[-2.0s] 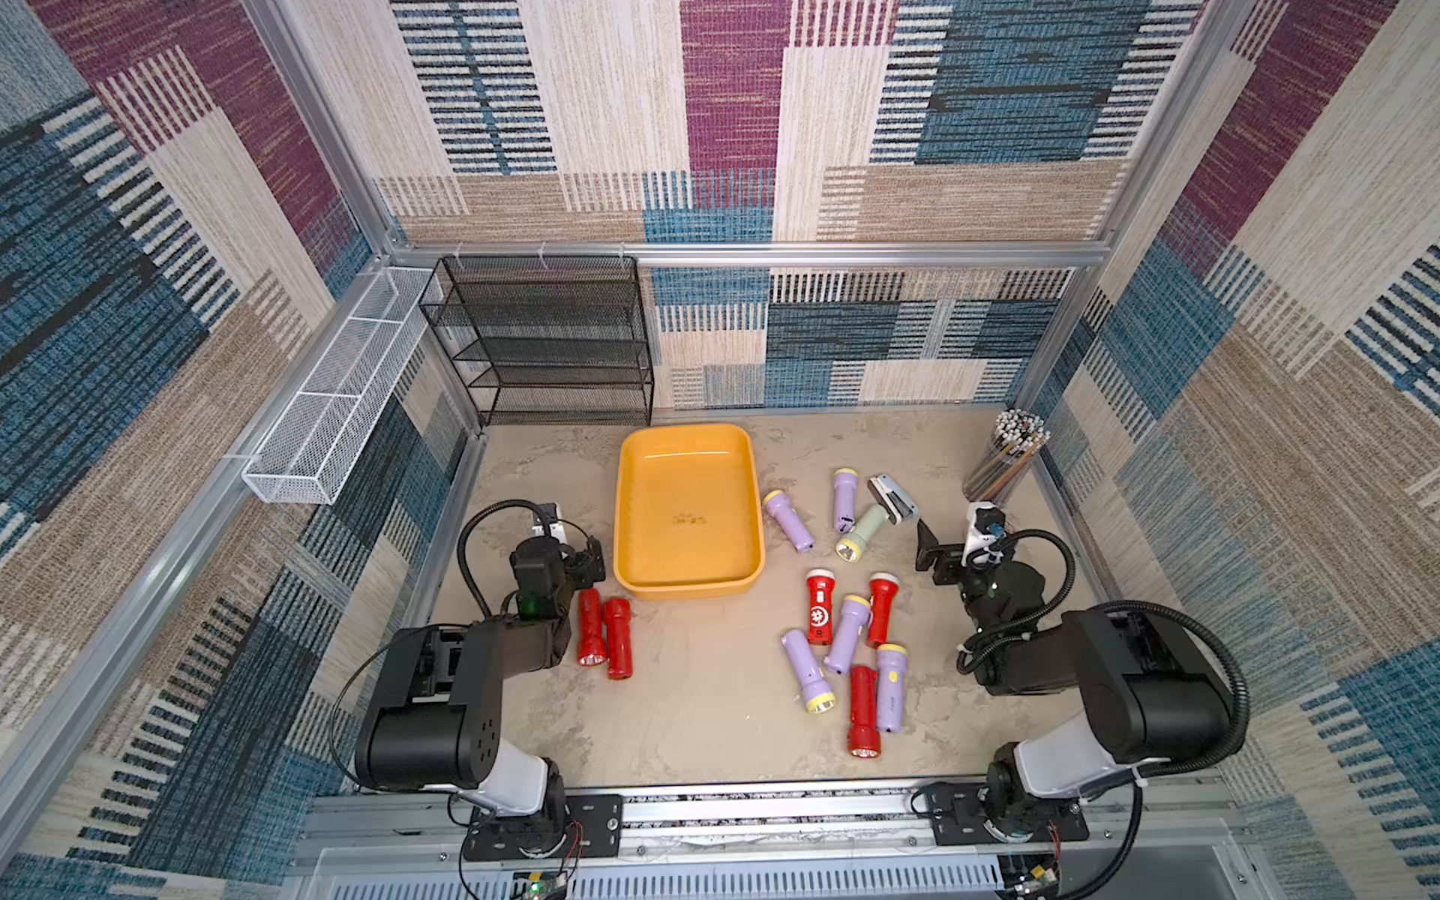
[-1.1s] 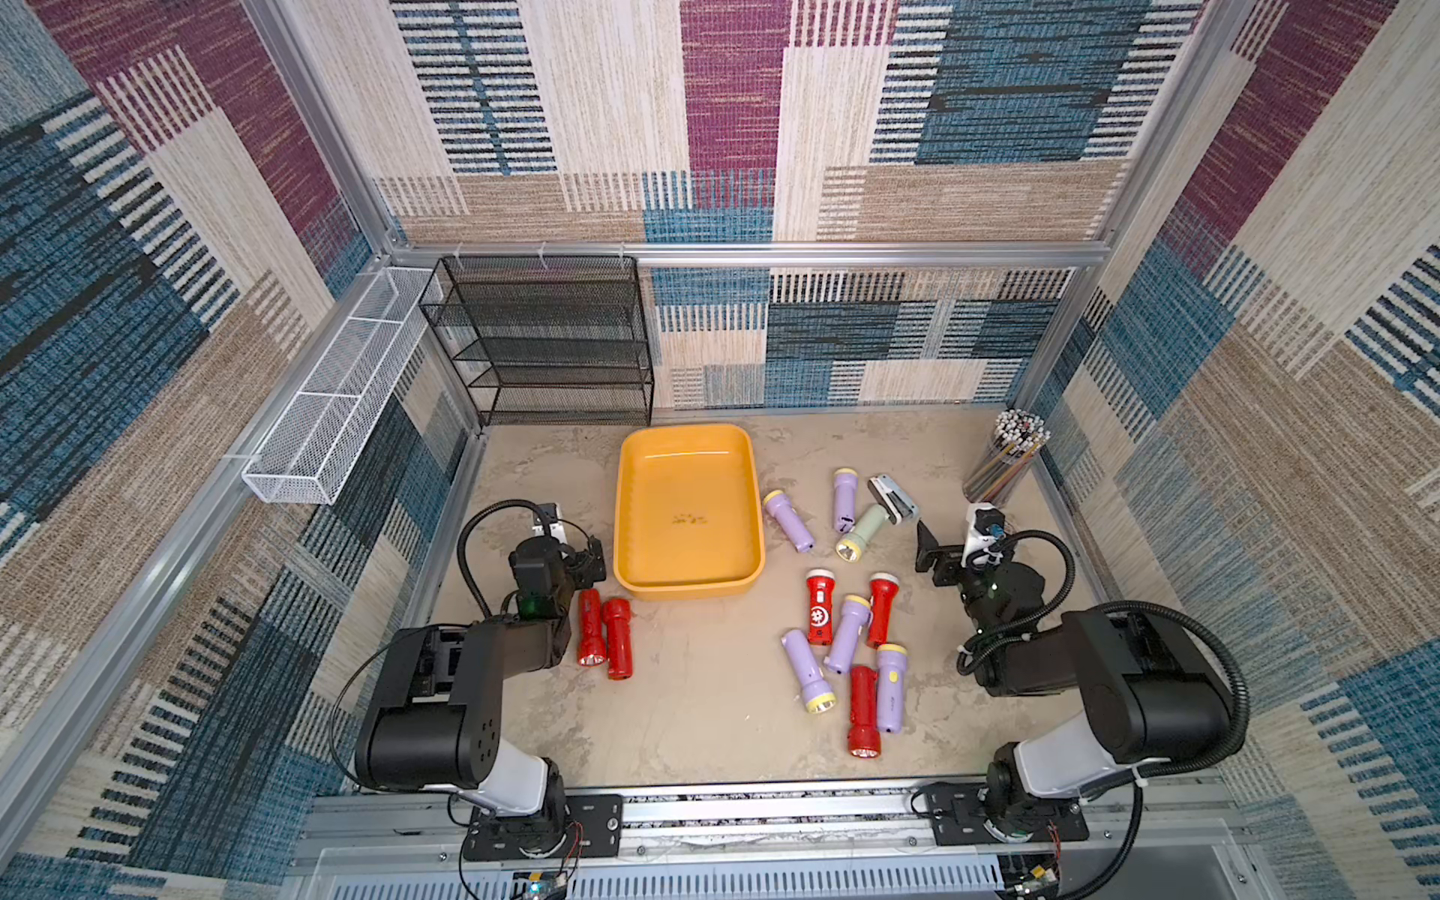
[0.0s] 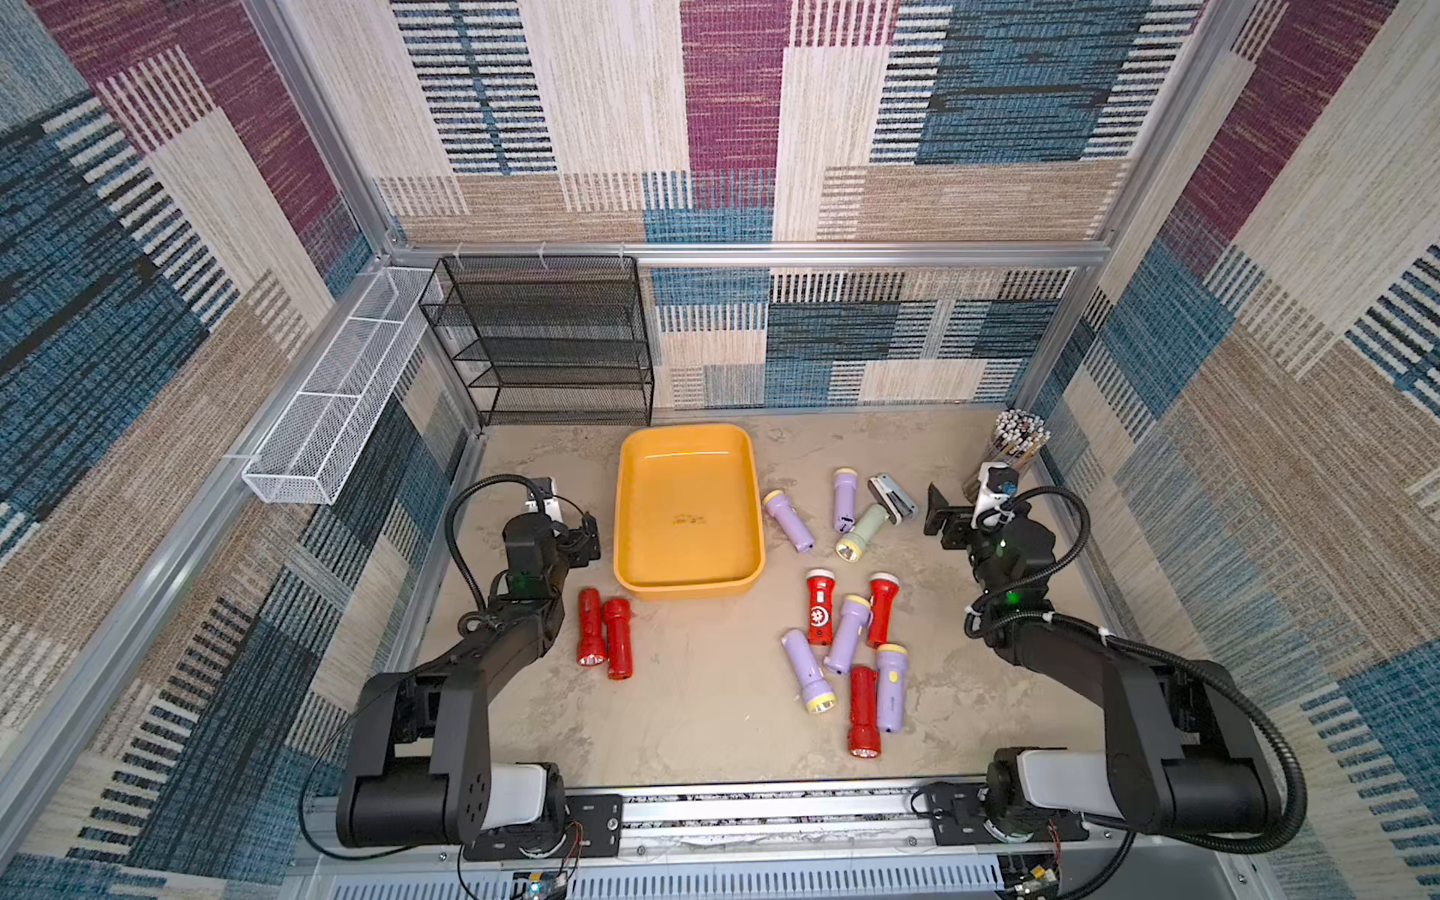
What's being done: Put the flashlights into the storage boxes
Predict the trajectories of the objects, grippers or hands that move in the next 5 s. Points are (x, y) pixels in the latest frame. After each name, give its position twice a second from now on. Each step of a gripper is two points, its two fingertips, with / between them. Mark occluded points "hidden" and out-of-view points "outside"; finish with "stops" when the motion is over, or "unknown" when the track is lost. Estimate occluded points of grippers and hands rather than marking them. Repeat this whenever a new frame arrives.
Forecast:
purple flashlight: (788, 520) (788, 520) (788, 520) (788, 520) (788, 520) (789, 520) (794, 516) (787, 488) (753, 467) (711, 481) (722, 470)
robot's left gripper: (532, 521)/(586, 516) (553, 448)/(609, 448) (626, 436)/(665, 437) (623, 464)/(656, 460) (610, 457)/(663, 439) (620, 460)/(665, 448) (618, 465)/(662, 456) (607, 457)/(652, 449) (597, 458)/(643, 450) (593, 474)/(637, 466) (594, 486)/(638, 479)
robot's right gripper: (932, 487)/(992, 487) (922, 464)/(978, 476) (833, 474)/(872, 474) (787, 500)/(823, 495) (783, 514)/(815, 508) (783, 527)/(805, 523) (786, 528)/(804, 526) (786, 496)/(805, 494) (732, 472)/(751, 469) (701, 490)/(719, 488) (712, 478)/(730, 477)

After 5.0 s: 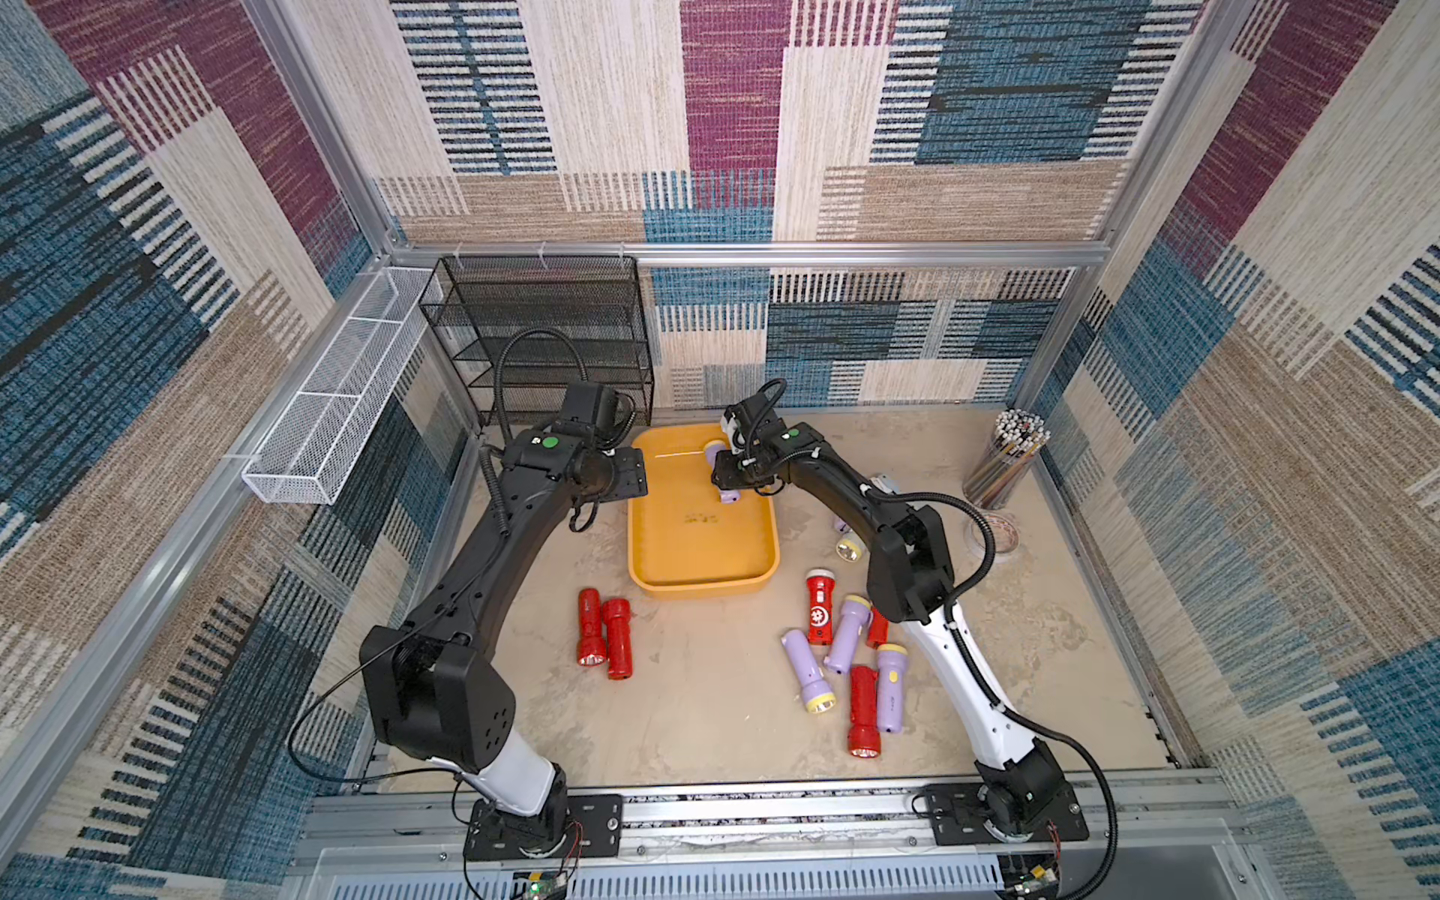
red flashlight: (616, 637) (616, 637) (616, 637) (616, 637) (618, 637) (627, 635) (633, 618) (651, 551) (691, 466) (722, 475) (727, 479)
robot's left gripper: (594, 486)/(638, 479) (600, 489)/(639, 483) (590, 534)/(627, 525) (606, 617)/(641, 608) (611, 649)/(642, 639) (625, 656)/(644, 650) (621, 646)/(642, 639) (649, 547)/(670, 542) (688, 478)/(706, 474) (720, 489)/(737, 485) (726, 494)/(742, 490)
robot's right gripper: (712, 478)/(730, 477) (709, 473)/(734, 471) (712, 439)/(759, 430) (742, 465)/(791, 453) (756, 481)/(806, 468) (763, 480)/(814, 467) (765, 476)/(815, 464) (773, 474)/(823, 462) (786, 472)/(838, 462) (797, 468)/(850, 461) (803, 470)/(856, 462)

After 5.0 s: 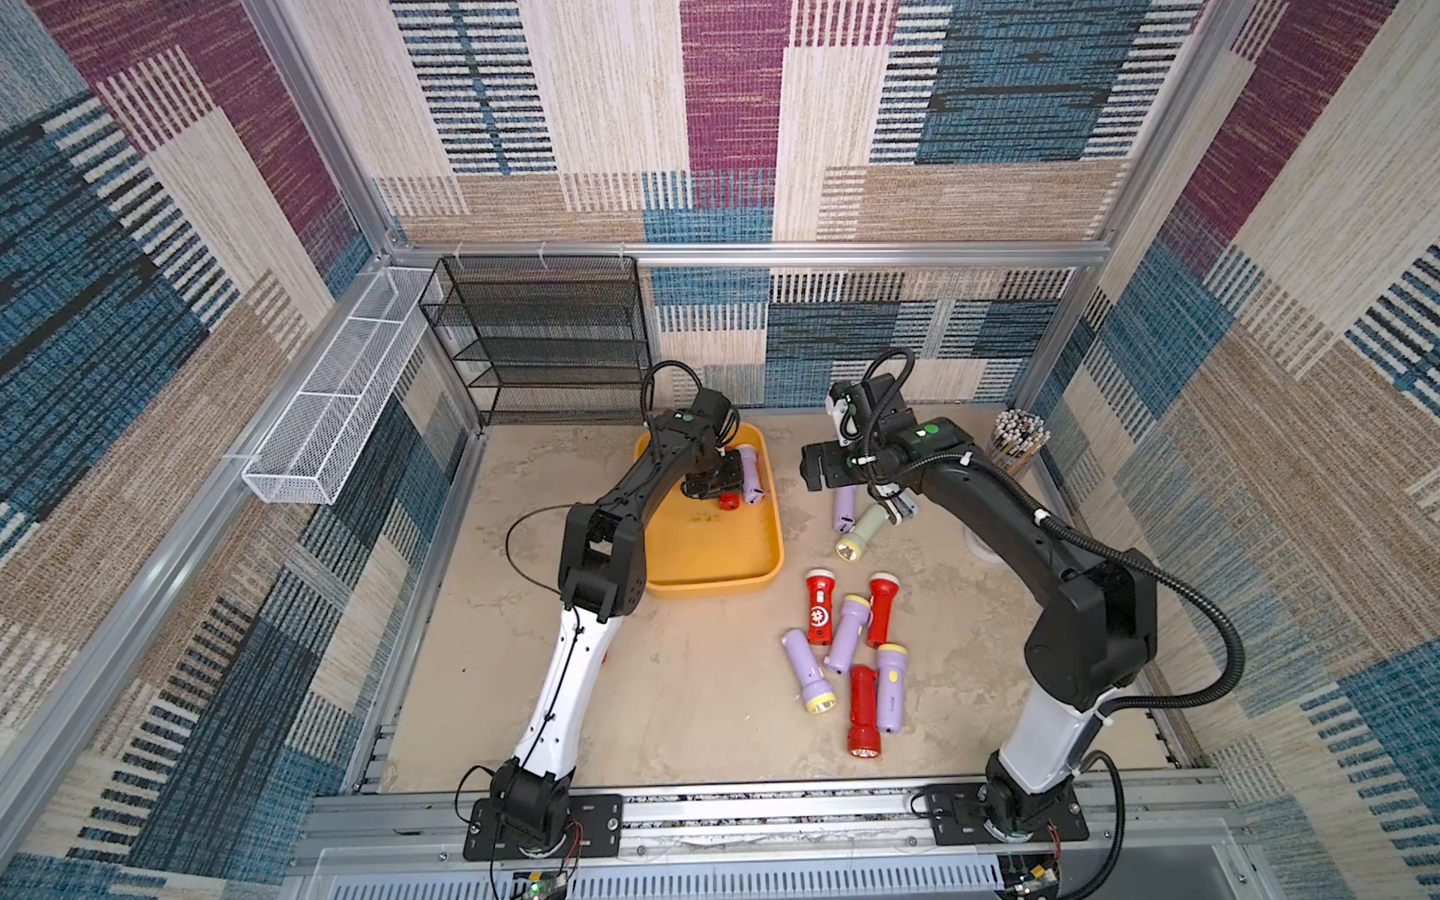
red flashlight: (590, 625) (590, 625) (590, 625) (590, 625) (590, 625) (590, 625) (590, 625) (590, 625) (590, 625) (594, 623) (599, 589)
robot's left gripper: (726, 494)/(742, 490) (720, 485)/(739, 481) (715, 490)/(741, 485) (712, 474)/(740, 469) (690, 521)/(740, 507) (660, 509)/(719, 504) (581, 585)/(639, 570) (577, 628)/(615, 611) (570, 629)/(607, 614) (580, 621)/(602, 613) (587, 584)/(607, 577)
robot's right gripper: (803, 470)/(856, 462) (809, 484)/(863, 476) (812, 486)/(867, 478) (817, 490)/(872, 483) (804, 471)/(858, 465) (783, 455)/(834, 448) (780, 469)/(828, 462) (780, 475)/(828, 468) (782, 478)/(830, 471) (783, 472)/(833, 464) (787, 467)/(837, 459)

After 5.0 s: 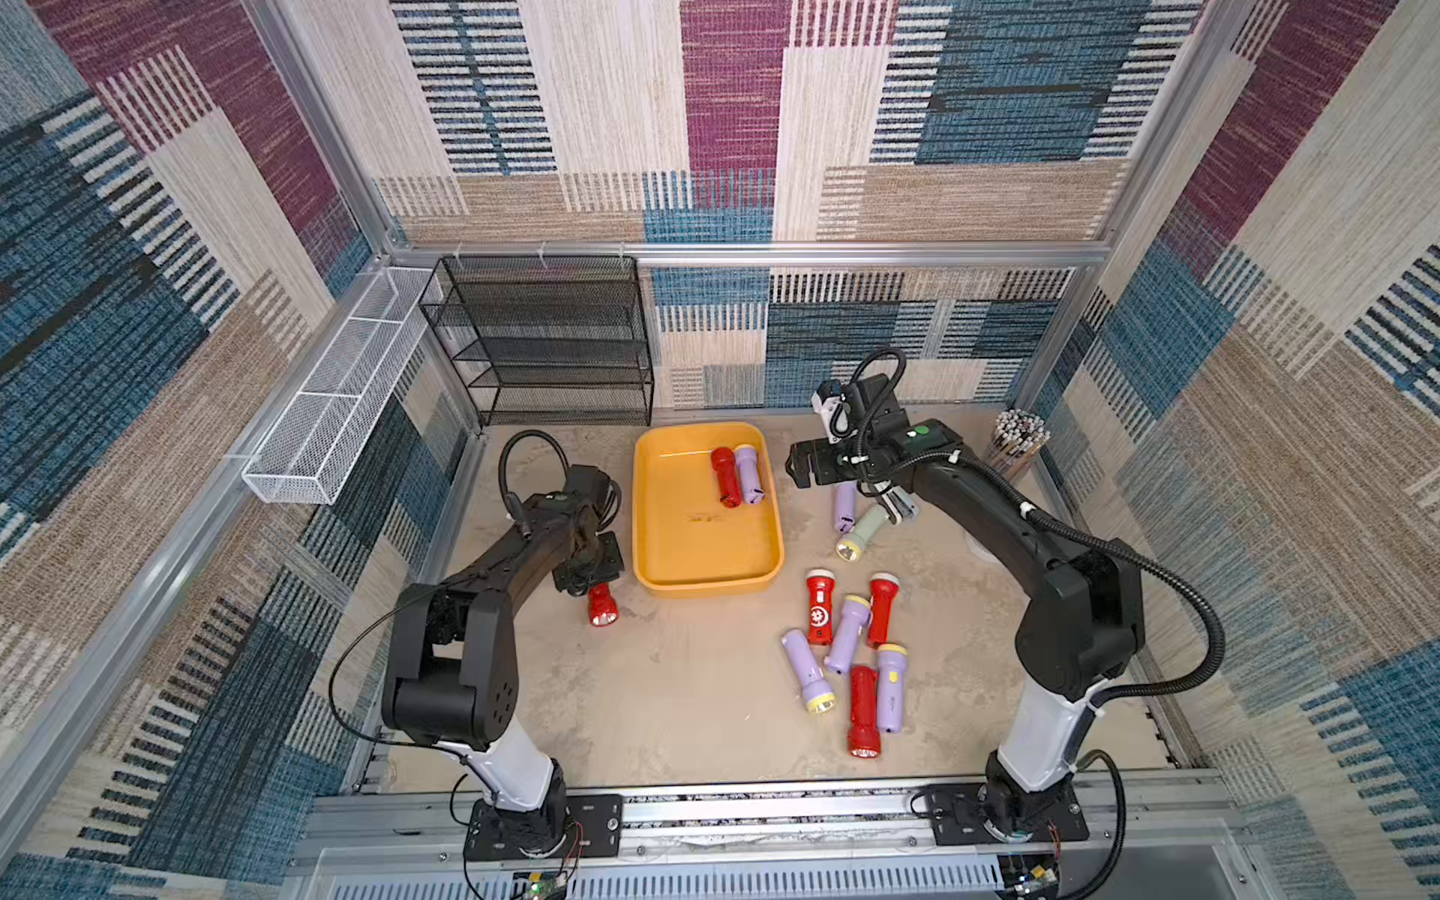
red flashlight: (598, 589) (621, 506) (673, 479) (690, 477) (701, 481) stops
robot's left gripper: (587, 584)/(607, 577) (613, 496)/(632, 489) (673, 461)/(691, 455) (687, 471)/(703, 465) (700, 481)/(715, 476) (702, 474)/(726, 465) (703, 465)/(733, 454) (712, 466)/(744, 457) (723, 486)/(757, 484) (711, 495)/(746, 496) (730, 478)/(766, 480)
robot's right gripper: (787, 467)/(837, 459) (790, 471)/(840, 463) (795, 478)/(846, 471) (794, 486)/(845, 481) (791, 498)/(838, 492) (794, 498)/(842, 493) (800, 506)/(848, 501) (810, 521)/(859, 516) (836, 520)/(879, 523) (834, 509)/(869, 512) (830, 496)/(863, 500)

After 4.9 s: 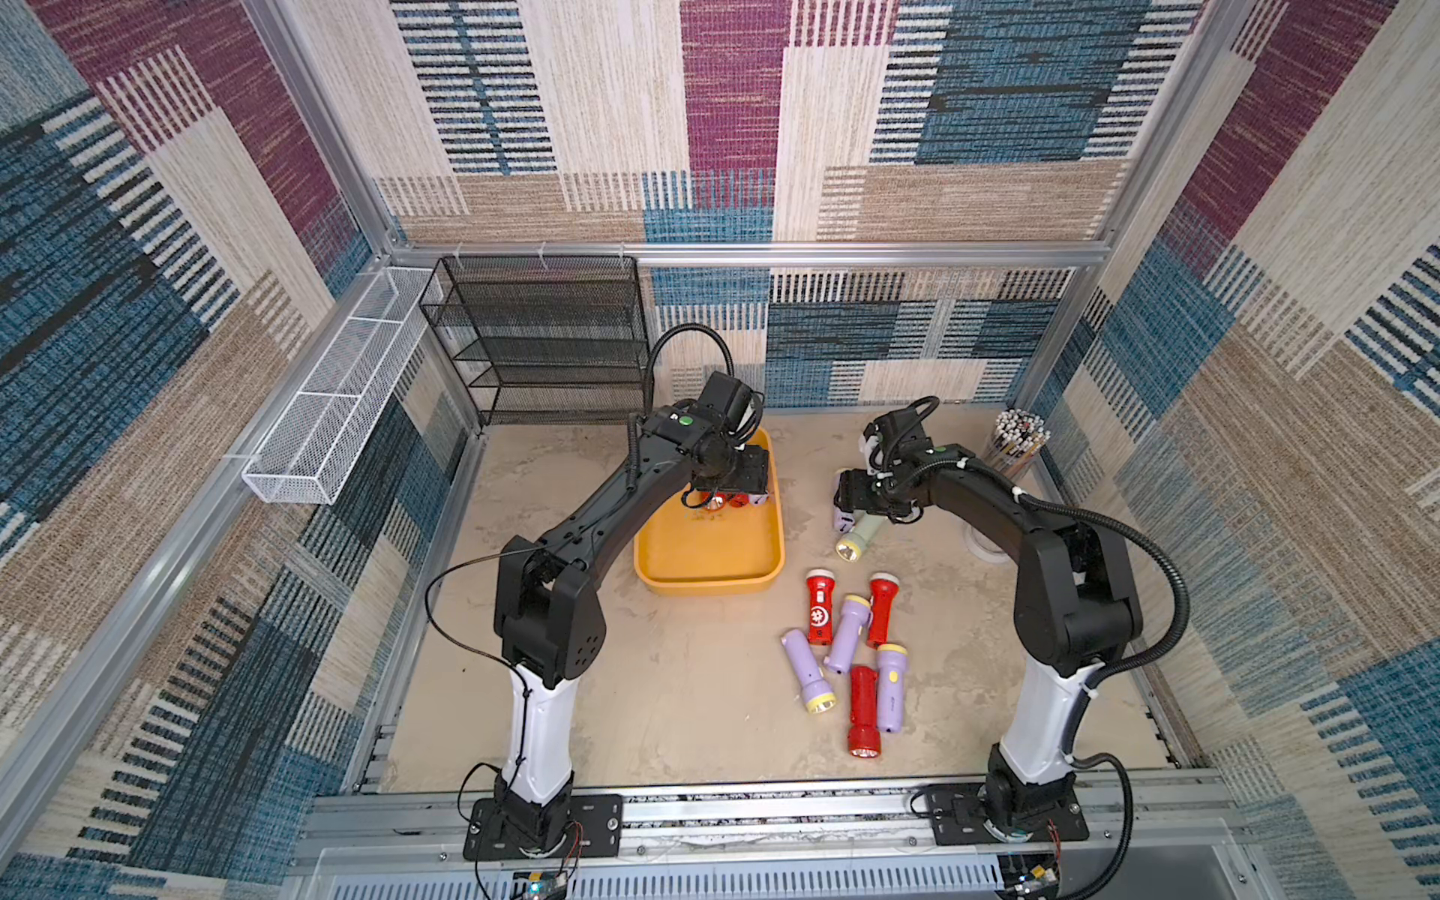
purple flashlight: (844, 500) (844, 500) (842, 500) (843, 498) (817, 463) (774, 436) (742, 486) (749, 524) (749, 534) stops
robot's left gripper: (730, 480)/(766, 481) (718, 478)/(755, 481) (701, 479)/(740, 484) (685, 474)/(723, 479) (671, 474)/(709, 478) (642, 485)/(680, 487) (621, 500)/(660, 500) (629, 508)/(666, 507) (628, 515)/(665, 513) (623, 520)/(660, 518) (623, 539)/(658, 537)
robot's right gripper: (834, 501)/(869, 505) (822, 491)/(851, 495) (822, 499)/(848, 502) (826, 499)/(844, 502) (819, 467)/(837, 470) (760, 433)/(778, 434) (730, 485)/(748, 485) (734, 525)/(753, 526) (739, 533)/(758, 533) (739, 527)/(767, 526) (732, 489)/(767, 486)

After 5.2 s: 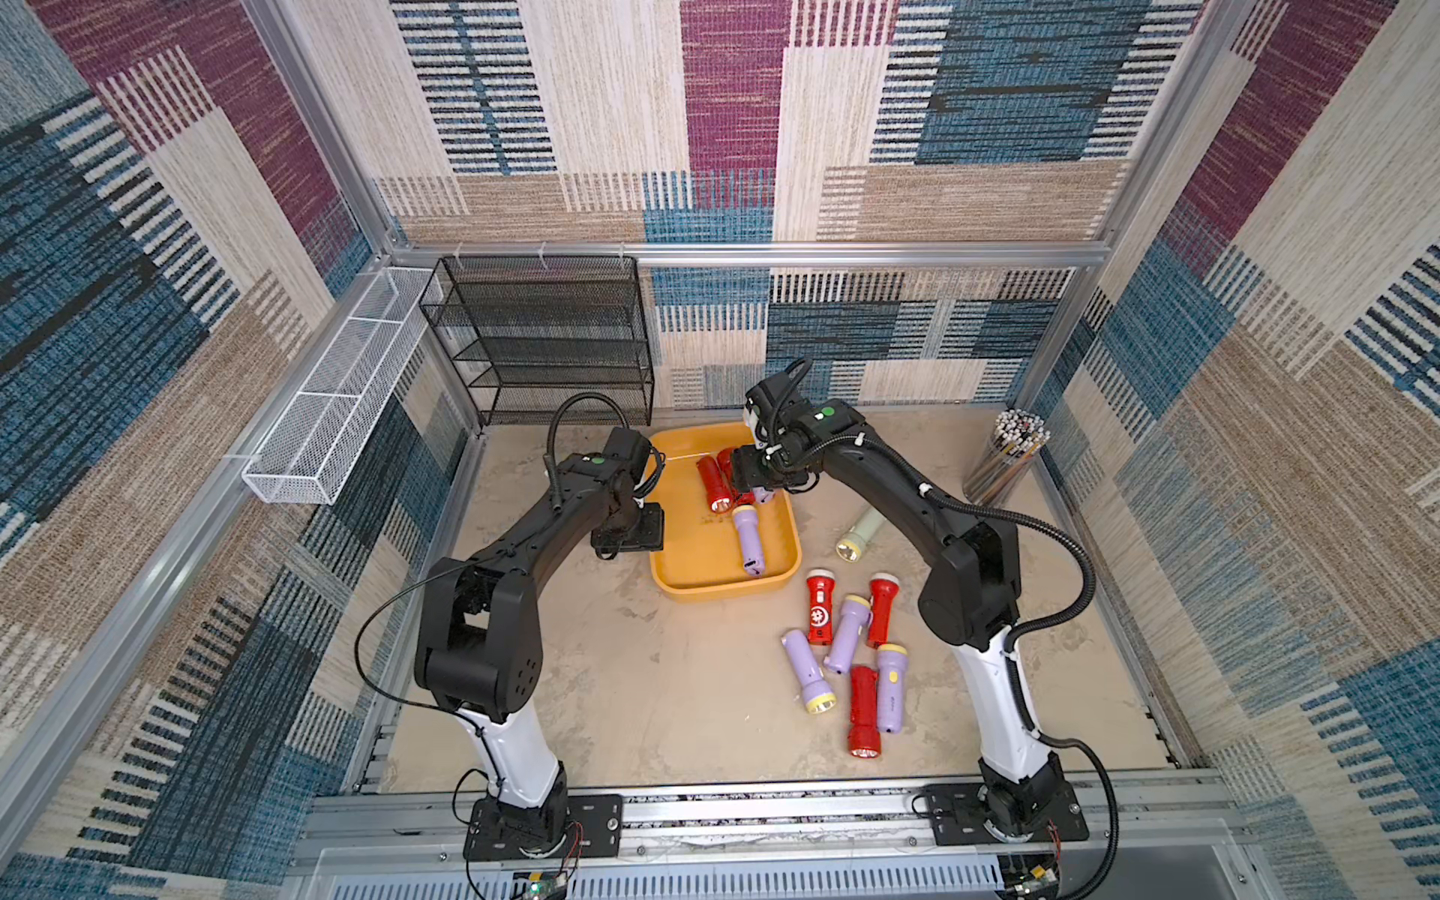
yellow storage tray: (722, 508) (722, 508) (718, 508) (706, 524) (700, 542) (692, 550) stops
purple flashlight: (756, 472) (756, 472) (756, 475) (749, 488) (742, 508) stops
red flashlight: (736, 477) (736, 477) (734, 477) (727, 493) (718, 508) stops
red flashlight: (713, 484) (713, 484) (711, 484) (702, 497) (695, 515) stops
purple flashlight: (749, 540) (749, 540) (745, 542) (734, 558) (745, 578) stops
robot's left gripper: (624, 547)/(658, 545) (638, 561)/(661, 558) (644, 567)/(653, 566) (635, 583)/(640, 582) (622, 604)/(627, 604) (615, 611)/(620, 610) (606, 595)/(636, 593) (631, 513)/(664, 510) (662, 488)/(695, 486) stops
robot's right gripper: (733, 481)/(770, 477) (764, 476)/(802, 473) (771, 455)/(809, 453) (774, 470)/(811, 467) (777, 475)/(813, 472) (784, 472)/(820, 470) (797, 480)/(834, 478) (834, 508)/(873, 513) (842, 531)/(881, 540) (837, 522)/(870, 532) (841, 517)/(860, 523)

